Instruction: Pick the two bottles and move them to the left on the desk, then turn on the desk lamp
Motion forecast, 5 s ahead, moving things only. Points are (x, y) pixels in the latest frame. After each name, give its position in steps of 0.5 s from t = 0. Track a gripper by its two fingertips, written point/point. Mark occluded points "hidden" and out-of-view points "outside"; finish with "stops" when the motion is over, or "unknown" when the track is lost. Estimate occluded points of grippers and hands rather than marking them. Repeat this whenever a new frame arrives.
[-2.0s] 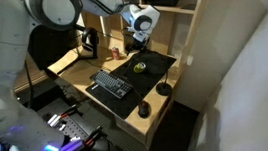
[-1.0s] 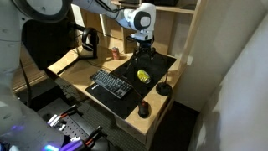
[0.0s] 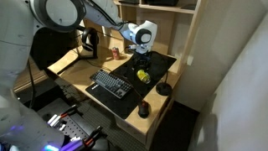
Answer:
yellow can: (144, 76) (144, 76) (144, 76) (144, 76) (144, 76) (144, 76) (146, 76) (147, 75) (148, 75) (148, 75) (150, 75)
gripper: (134, 73)/(144, 72) (137, 75)/(147, 74) (137, 76)/(147, 75) (137, 75)/(147, 74) (138, 57)/(148, 55) (133, 70)/(143, 70) (137, 75)/(147, 75) (139, 73)/(149, 71) (139, 68)/(148, 65) (140, 72)/(148, 68) (143, 77)/(150, 73)

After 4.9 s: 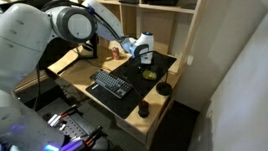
yellow can: (149, 75) (151, 75) (150, 73) (141, 61) (122, 55) (113, 55) (104, 56) (96, 56) (98, 59) (99, 60) (104, 60)
gripper: (142, 76)/(149, 72) (146, 77)/(152, 73) (145, 75)/(149, 72) (137, 63)/(140, 61) (117, 58)/(119, 56) (112, 60)/(114, 58) (93, 57)/(94, 55) (92, 60)/(93, 57) (95, 62)/(96, 59) (97, 62)/(98, 59) (101, 63)/(102, 60)

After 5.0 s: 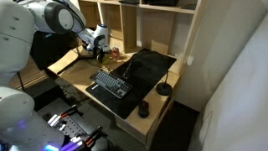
gripper: (101, 63)/(102, 60) (102, 63)/(104, 59) (102, 63)/(104, 58) (98, 57)/(101, 52) (96, 47)/(100, 44) (106, 51)/(111, 48) (119, 60)/(125, 57) (128, 63)/(135, 60) (133, 62)/(140, 59) (136, 65)/(146, 63) (138, 64)/(147, 63)

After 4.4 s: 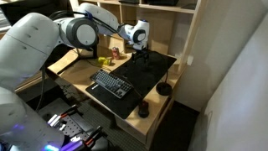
gripper: (135, 64)/(144, 63) (138, 63)/(148, 63) (141, 65)/(150, 64) (142, 66)/(151, 65) (140, 68)/(149, 66) (140, 70)/(149, 68) (139, 70)/(147, 69) (141, 70)/(145, 69) (142, 70)/(144, 69) (142, 70)/(144, 70) (142, 68)/(147, 66)

